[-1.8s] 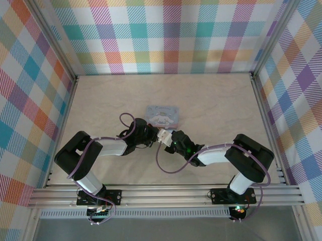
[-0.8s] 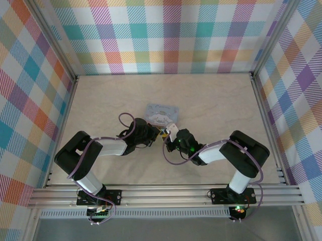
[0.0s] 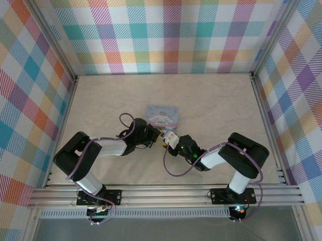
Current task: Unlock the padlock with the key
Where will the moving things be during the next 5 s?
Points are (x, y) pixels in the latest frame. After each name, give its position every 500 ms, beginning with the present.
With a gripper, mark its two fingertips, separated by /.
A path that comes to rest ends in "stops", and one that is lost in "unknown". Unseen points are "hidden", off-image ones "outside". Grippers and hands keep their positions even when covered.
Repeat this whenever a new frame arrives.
robot's left gripper: (161, 134)/(161, 133) (161, 134)/(161, 133) (160, 133)/(160, 133) (160, 133)/(160, 133) (156, 134)/(158, 130) (140, 128)/(147, 120) (140, 122)/(150, 114) (140, 123)/(150, 117) (139, 129)/(149, 122) (137, 133)/(146, 126) (136, 133)/(146, 127)
robot's right gripper: (164, 141)/(168, 136) (163, 139)/(165, 135) (164, 136)/(164, 136) (164, 136)/(164, 136) (164, 135)/(164, 135) (168, 135)/(168, 135) (170, 140)/(171, 140) (172, 138)/(176, 139) (169, 126)/(174, 126) (170, 131)/(175, 130) (165, 134)/(169, 134)

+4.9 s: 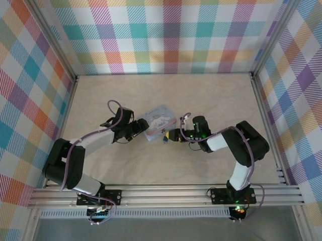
small blue padlock: (165, 138) (165, 138) (165, 138) (164, 138) (163, 139) (163, 139) (164, 137) (165, 133) (168, 130) (176, 139) (177, 159)
small silver key: (165, 143) (165, 143) (165, 143) (164, 143) (162, 144) (162, 145) (163, 143) (163, 138) (167, 135) (174, 144) (178, 165)
robot's left gripper: (136, 133)/(146, 127) (136, 133)/(146, 127) (137, 133)/(146, 127) (136, 133)/(146, 127) (136, 134)/(146, 127) (136, 134)/(145, 127) (136, 135)/(146, 129) (136, 135)/(146, 129) (135, 135)/(145, 129) (132, 133)/(143, 126) (129, 126)/(141, 118)
robot's right gripper: (167, 134)/(171, 134) (162, 133)/(167, 133) (160, 134)/(164, 134) (161, 134)/(164, 134) (162, 135)/(164, 135) (163, 136)/(164, 136) (165, 134)/(165, 134) (167, 129)/(168, 129) (171, 126)/(171, 127) (177, 135)/(177, 135) (178, 155)/(178, 155)

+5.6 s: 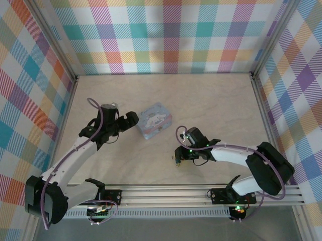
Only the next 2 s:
robot's left gripper: (121, 125)/(135, 118) (97, 121)/(114, 112) (87, 122)/(106, 115) (92, 123)/(110, 119) (99, 122)/(116, 119)
robot's right gripper: (175, 155)/(179, 155) (188, 130)/(201, 128) (214, 119)/(231, 121) (214, 116)/(231, 117) (213, 116)/(229, 116)

